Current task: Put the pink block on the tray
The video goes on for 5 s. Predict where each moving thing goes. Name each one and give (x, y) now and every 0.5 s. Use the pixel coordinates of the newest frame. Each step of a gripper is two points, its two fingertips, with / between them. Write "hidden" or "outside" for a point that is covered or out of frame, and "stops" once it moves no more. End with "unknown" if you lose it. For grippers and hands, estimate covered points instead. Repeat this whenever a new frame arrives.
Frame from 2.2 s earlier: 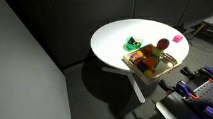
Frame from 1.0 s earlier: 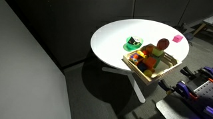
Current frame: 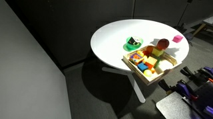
gripper: (200, 0)/(190, 3) (200, 5)/(190, 7) (201, 4)/(190, 7) (201, 4)/(190, 7) (199, 10)/(188, 13) (197, 16)/(187, 18) (193, 19)/(183, 22) (190, 23)/(180, 25) (189, 25)/(180, 28) (189, 26)/(179, 28) (189, 27)/(179, 29)

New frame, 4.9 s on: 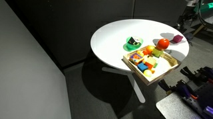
pink block: (178, 39) (178, 39) (178, 39) (178, 39) (178, 39) (179, 38) (180, 34) (179, 32) (178, 30) (177, 28) (177, 27)
gripper: (189, 26)/(179, 28) (187, 30)/(178, 32) (185, 32)/(176, 34) (184, 34)/(176, 36) (183, 36)/(175, 38) (181, 37)/(176, 38) (183, 32)/(178, 34) (181, 30)/(176, 32) (180, 28)/(175, 30) (180, 26)/(174, 27) (180, 25)/(174, 27)

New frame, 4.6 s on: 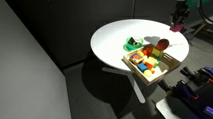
pink block: (177, 27) (177, 27) (177, 27) (174, 26) (170, 24) (168, 27) (167, 30) (164, 34) (158, 39) (155, 46) (152, 50)
gripper: (180, 25)/(174, 27) (180, 25)/(174, 27) (180, 25)/(174, 27) (177, 22)/(171, 24) (173, 21)/(167, 23) (172, 23)/(167, 26) (170, 26)/(166, 30) (165, 31)/(163, 35) (160, 36)/(157, 40) (156, 42)/(154, 47) (154, 46)/(151, 50)

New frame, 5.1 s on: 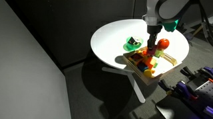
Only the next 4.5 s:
pink block: (151, 50) (149, 51) (146, 53) stops
gripper: (153, 46)/(151, 50) (154, 44)/(150, 51) (156, 40)/(151, 47) (158, 33)/(153, 40) (167, 31)/(158, 37) (175, 30)/(164, 35) (181, 25)/(169, 29) (184, 17)/(171, 21) (184, 12)/(171, 16) (184, 12)/(171, 16)

